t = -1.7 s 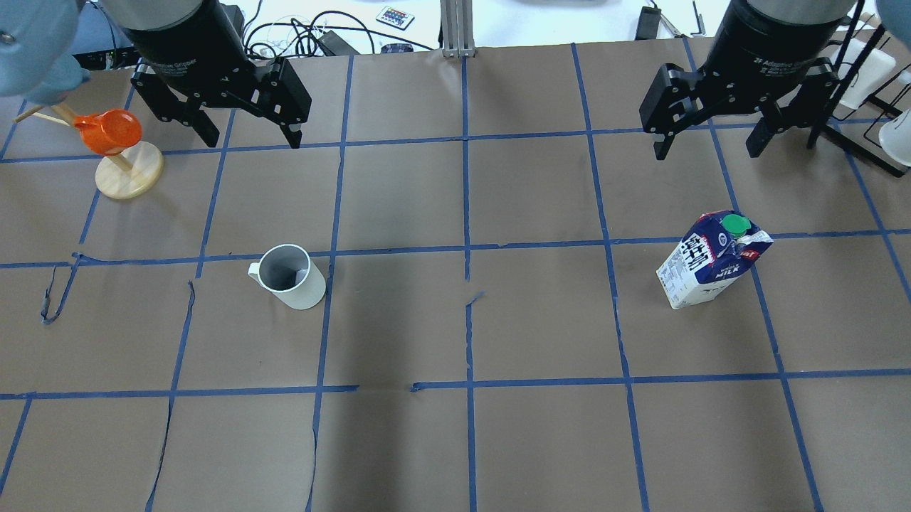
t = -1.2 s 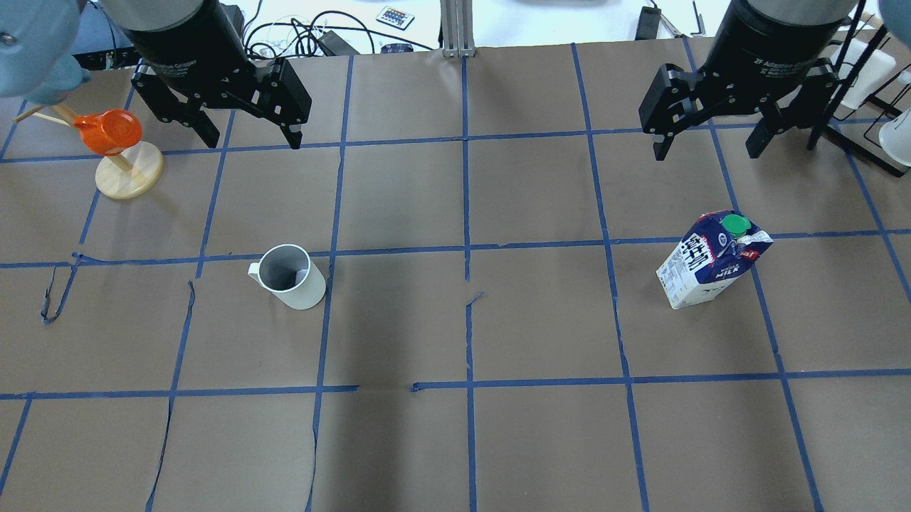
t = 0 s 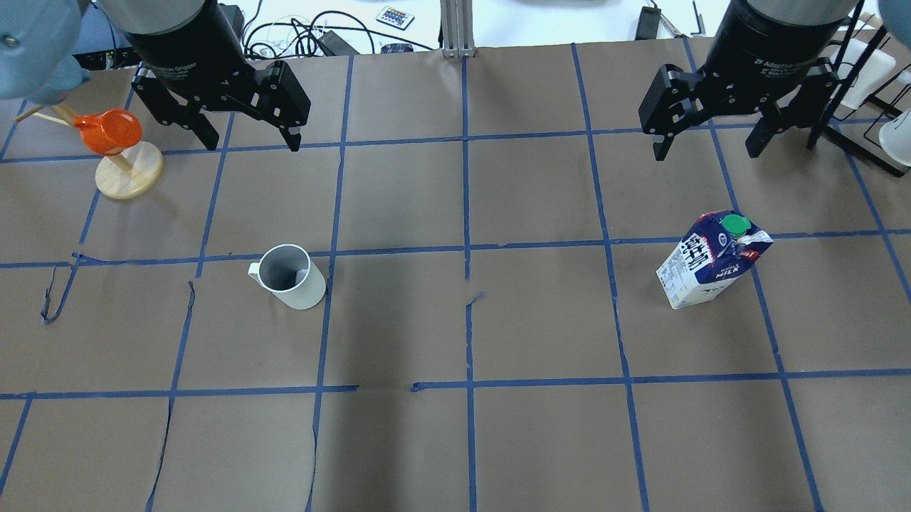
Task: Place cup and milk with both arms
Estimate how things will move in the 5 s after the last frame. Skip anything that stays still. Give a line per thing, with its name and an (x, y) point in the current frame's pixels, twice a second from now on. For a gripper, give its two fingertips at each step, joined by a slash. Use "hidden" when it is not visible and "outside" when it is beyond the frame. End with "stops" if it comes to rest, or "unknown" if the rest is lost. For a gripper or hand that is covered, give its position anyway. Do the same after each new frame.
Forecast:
white mug: (289, 276) (289, 276) (289, 276) (289, 276) (289, 276) (289, 276) (287, 268) (327, 244) (413, 262) (460, 303) (464, 316)
robot's left gripper: (219, 145)/(295, 144) (237, 140)/(311, 132) (241, 142)/(314, 134) (266, 196)/(329, 194) (278, 260)/(329, 268) (282, 275)/(319, 282) (300, 278)/(303, 278) (333, 230)/(335, 230) (442, 253)/(445, 253) (485, 332)/(488, 333) (486, 325)/(499, 327)
robot's right gripper: (660, 154)/(746, 152) (660, 155)/(746, 152) (660, 155)/(745, 152) (660, 155)/(745, 152) (665, 151)/(749, 148) (691, 154)/(765, 140) (698, 179)/(762, 162) (694, 207)/(753, 188) (693, 225)/(749, 206) (691, 242)/(746, 224) (711, 245)/(765, 230)

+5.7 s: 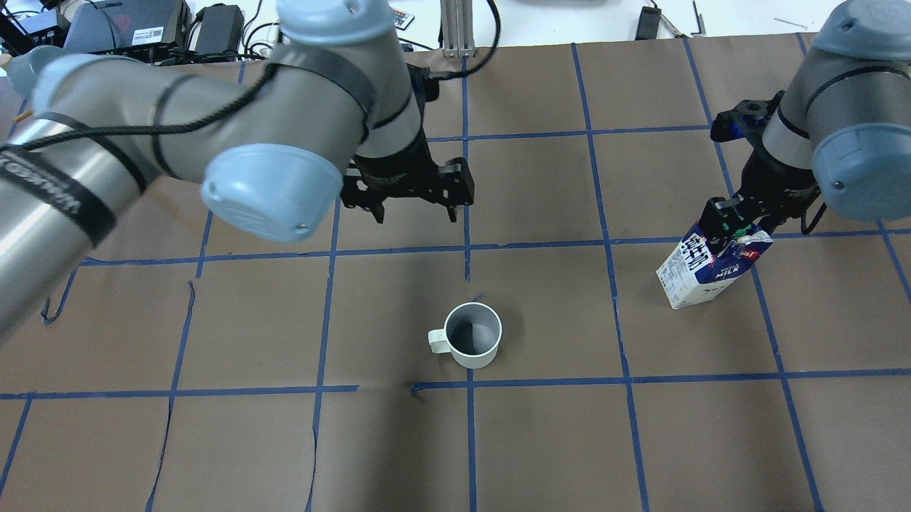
blue and white milk carton with green cap: (712, 260) (701, 250) (690, 241) (652, 238) (585, 253) (548, 282) (543, 301) (538, 306) (536, 312) (534, 311) (528, 306)
robot's left gripper: (380, 215)/(446, 213) (255, 164)/(327, 159) (225, 170)/(299, 163) (219, 172)/(293, 165) stops
robot's right gripper: (712, 247)/(760, 235) (712, 241)/(741, 234) (712, 221)/(734, 216) (650, 211)/(674, 209) (575, 226)/(601, 227) (541, 259)/(566, 259) (535, 281)/(560, 281) (530, 283)/(555, 283) (529, 290)/(554, 291) (528, 288)/(553, 290) (518, 288)/(543, 288)

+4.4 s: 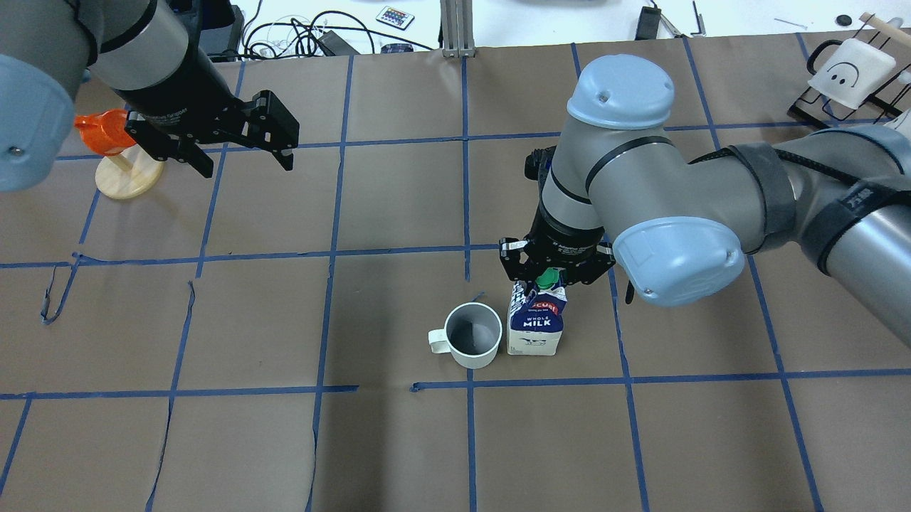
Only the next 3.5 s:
robot's right gripper: (529, 290)/(554, 291) (521, 288)/(545, 289) (516, 287)/(545, 287) (514, 262)/(575, 262) (560, 214)/(632, 213) (625, 181)/(702, 180) (655, 178)/(734, 176) (657, 178)/(737, 176)

